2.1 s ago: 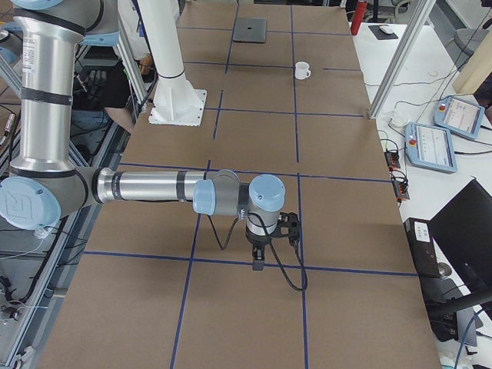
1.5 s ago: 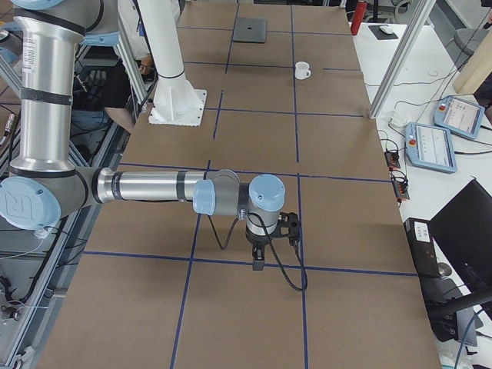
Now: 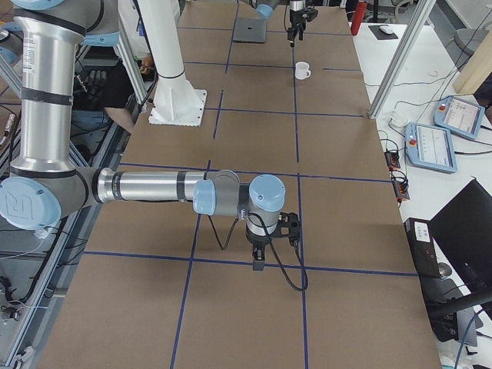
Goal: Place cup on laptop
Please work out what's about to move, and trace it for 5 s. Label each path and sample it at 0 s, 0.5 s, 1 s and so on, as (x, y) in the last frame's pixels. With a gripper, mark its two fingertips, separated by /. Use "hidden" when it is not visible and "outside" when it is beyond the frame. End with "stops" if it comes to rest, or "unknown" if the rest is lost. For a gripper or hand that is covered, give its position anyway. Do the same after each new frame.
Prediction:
white cup: (302, 71) (302, 71) (302, 71) (302, 71) (302, 71) (298, 63) (290, 49) (282, 35) (267, 19) (260, 19) (256, 21)
right gripper: (292, 47)/(301, 40) (307, 63)/(314, 55) (312, 72)/(318, 64) (311, 74)/(315, 69) (310, 77)/(312, 73) (305, 71)/(307, 68) (298, 56)/(299, 53) (290, 41)/(291, 38) (275, 24)/(275, 22) (268, 23)/(268, 21) (263, 24)/(263, 22)

